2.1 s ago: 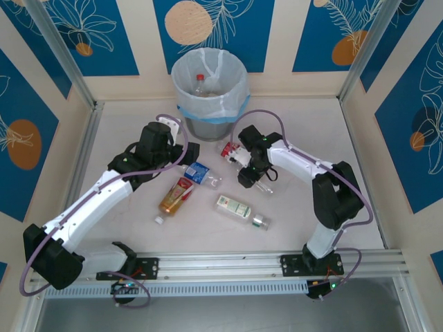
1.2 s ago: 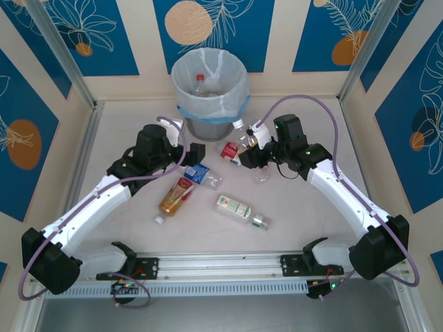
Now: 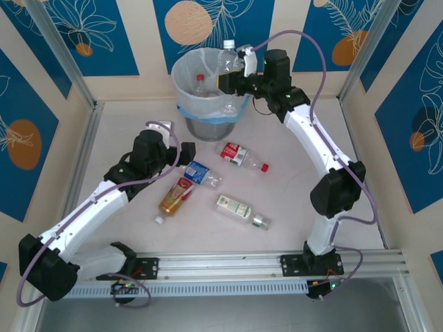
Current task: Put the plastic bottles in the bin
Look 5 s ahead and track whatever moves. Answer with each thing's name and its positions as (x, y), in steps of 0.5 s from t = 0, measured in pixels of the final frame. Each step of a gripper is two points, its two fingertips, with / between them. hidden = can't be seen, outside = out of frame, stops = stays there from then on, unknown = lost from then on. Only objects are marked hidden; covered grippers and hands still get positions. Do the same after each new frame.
clear bottle with white cap: (229, 78) (221, 62) (212, 65) (208, 73) (209, 86) (210, 90) stops
robot's left gripper: (165, 142)/(190, 144) (162, 144)/(187, 145) (162, 146)/(187, 147) (162, 147)/(187, 147) (155, 153)/(181, 153) (151, 155)/(178, 155) (149, 156)/(176, 156) (146, 162)/(172, 161) (157, 178)/(181, 177) (157, 190)/(182, 191) (162, 198)/(185, 203)
robot's right gripper: (217, 78)/(226, 75) (209, 58)/(218, 58) (202, 59)/(211, 59) (195, 63)/(206, 62) (191, 66)/(207, 63) (192, 67)/(209, 65) (196, 67)/(214, 63) (213, 88)/(234, 82) (233, 122)/(256, 118) (247, 158)/(271, 158) (252, 165)/(275, 168)

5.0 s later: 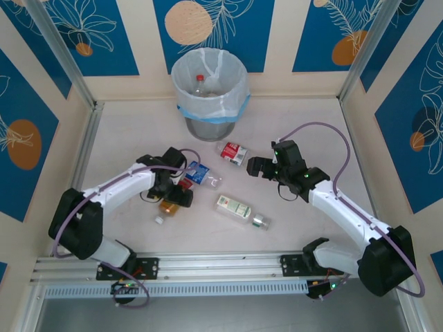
amber tea bottle: (175, 199) (175, 199) (175, 199) (175, 198) (177, 190) (179, 176) (185, 160) (190, 145) (208, 109) (223, 77) (224, 65)
robot's left gripper: (162, 198)/(185, 204) (167, 195)/(187, 206) (168, 197)/(183, 206) (169, 196)/(182, 203) (170, 189)/(183, 195) (174, 171)/(188, 177) (175, 160)/(190, 165) (182, 141)/(198, 145) (203, 102)/(218, 106) (215, 74)/(230, 75) (216, 62)/(230, 62)
robot's right gripper: (252, 165)/(275, 168) (253, 163)/(277, 167) (253, 163)/(277, 167) (254, 163)/(277, 167) (254, 164)/(278, 168) (254, 164)/(277, 168) (254, 164)/(277, 169) (251, 159)/(273, 164) (250, 153)/(272, 159) (252, 152)/(273, 159) (254, 151)/(276, 159)

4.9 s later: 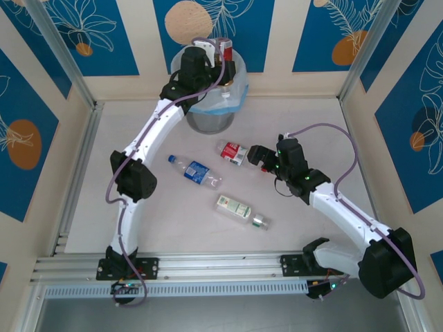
amber tea bottle: (224, 66) (223, 60) (219, 52) (210, 47) (214, 63) (215, 70) (214, 74) (213, 78) (213, 82) stops
robot's left gripper: (217, 64)/(231, 64) (216, 60)/(230, 59) (213, 51)/(226, 49) (201, 39)/(217, 40) (209, 64)/(223, 67) (209, 66)/(223, 70) (207, 65)/(221, 68) (201, 64)/(224, 70) (190, 55)/(216, 65) (171, 96)/(197, 102) (155, 113)/(182, 115)
robot's right gripper: (254, 151)/(275, 159) (259, 155)/(280, 163) (259, 155)/(280, 164) (260, 155)/(281, 164) (260, 155)/(281, 164) (260, 155)/(281, 164) (260, 155)/(280, 165) (260, 155)/(280, 165) (251, 162)/(275, 162) (248, 166)/(268, 159) (258, 170)/(272, 161)

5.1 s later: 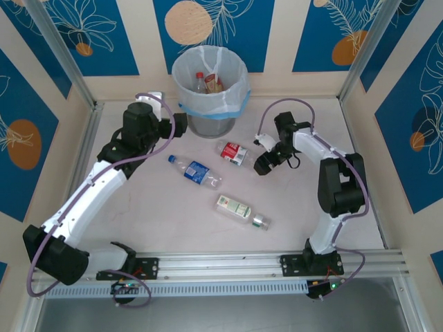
clear bottle with red label: (241, 156) (241, 156) (241, 156) (238, 159) (235, 162) (234, 162) (227, 149) (226, 126) (225, 82) (221, 74) (218, 74)
robot's left gripper: (153, 113)/(181, 115) (147, 116)/(175, 116) (145, 119)/(173, 119) (140, 122)/(168, 121) (136, 123)/(164, 121) (143, 125)/(169, 123) (149, 123)/(175, 122) (129, 132)/(153, 121) (131, 139)/(154, 128) (128, 139)/(151, 127) (126, 139)/(149, 127)
robot's right gripper: (258, 171)/(270, 160) (261, 173)/(268, 161) (259, 175)/(264, 163) (260, 173)/(262, 167) (259, 175)/(261, 169) (258, 177)/(260, 171) (250, 169)/(252, 162) (245, 152)/(249, 146) (245, 109)/(250, 103) (247, 79)/(252, 72) (243, 65)/(245, 56)

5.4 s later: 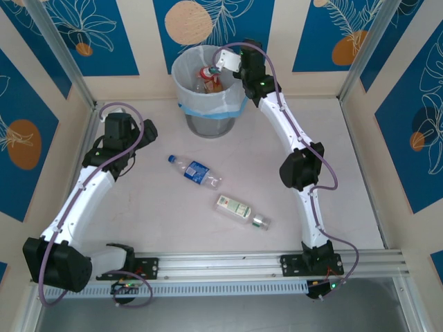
clear bottle with blue label: (196, 172) (196, 172) (196, 172) (196, 172) (196, 172) (196, 172) (196, 172) (196, 172) (196, 172) (195, 172) (187, 163)
robot's left gripper: (124, 140)/(147, 128) (124, 140)/(148, 128) (130, 141)/(152, 129) (149, 157)/(167, 142) (164, 170)/(180, 153) (165, 170)/(179, 152) (169, 169)/(180, 154) (171, 170)/(179, 158) (172, 167)/(178, 160) (172, 166)/(177, 159) (162, 148)/(169, 141)
robot's right gripper: (241, 61)/(246, 44) (238, 63)/(255, 40) (259, 58)/(285, 58) (287, 96)/(306, 106) (279, 130)/(298, 138) (281, 134)/(302, 143) (280, 138)/(301, 146) (279, 140)/(300, 148) stops

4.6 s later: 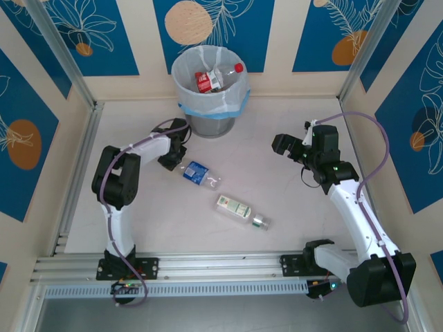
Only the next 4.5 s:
clear bottle with blue label: (195, 172) (185, 160) (181, 137) (183, 108) (189, 75) (199, 66) (202, 76) (202, 80) stops
robot's left gripper: (170, 165)/(176, 158) (160, 142)/(167, 136) (160, 111)/(169, 107) (168, 75)/(178, 73) (171, 30)/(181, 28) (174, 33)/(183, 28) (178, 51)/(193, 42) (176, 59)/(197, 49) (182, 61)/(205, 55) (182, 88)/(204, 84)
robot's right gripper: (277, 141)/(299, 148) (275, 140)/(297, 147) (267, 139)/(289, 145) (257, 141)/(279, 145) (256, 142)/(279, 146) (256, 145)/(279, 148) (254, 146)/(277, 150) (252, 149)/(276, 152) (237, 172)/(259, 167) (232, 207)/(244, 188)

